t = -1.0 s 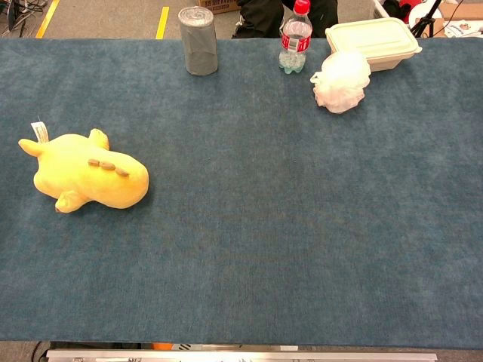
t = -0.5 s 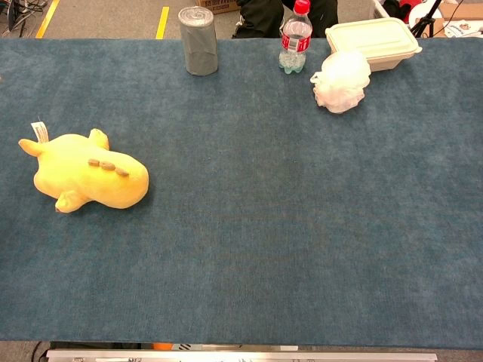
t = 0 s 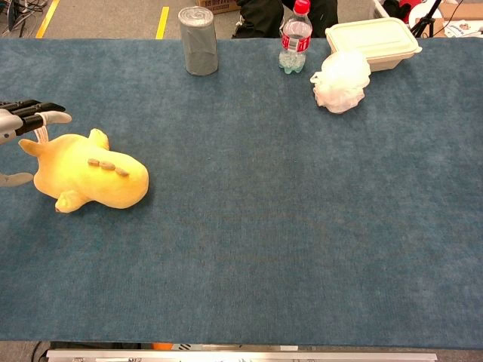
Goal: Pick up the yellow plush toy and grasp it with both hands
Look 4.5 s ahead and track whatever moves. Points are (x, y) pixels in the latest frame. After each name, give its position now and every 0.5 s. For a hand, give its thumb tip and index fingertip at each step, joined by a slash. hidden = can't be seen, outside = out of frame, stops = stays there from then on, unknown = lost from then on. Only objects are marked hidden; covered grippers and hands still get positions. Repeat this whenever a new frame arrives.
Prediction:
yellow plush toy: (88, 171) (88, 171) (90, 173) (99, 167) (114, 152) (149, 127) (186, 115) (194, 109) (214, 103) (223, 88)
left robot hand: (32, 176)/(71, 118) (47, 184)/(84, 130) (66, 186)/(102, 139) (78, 176)/(105, 139) (91, 160)/(110, 124) (123, 138)/(139, 94) (155, 129)/(168, 81) (165, 124)/(177, 75) (163, 127)/(186, 60) (128, 122)/(146, 51)
right robot hand: outside outside outside outside (459, 87)/(448, 41) (361, 131)/(332, 30) (268, 143)/(230, 38) (233, 120)/(209, 54) (240, 117)/(218, 51) (255, 103)/(237, 32)

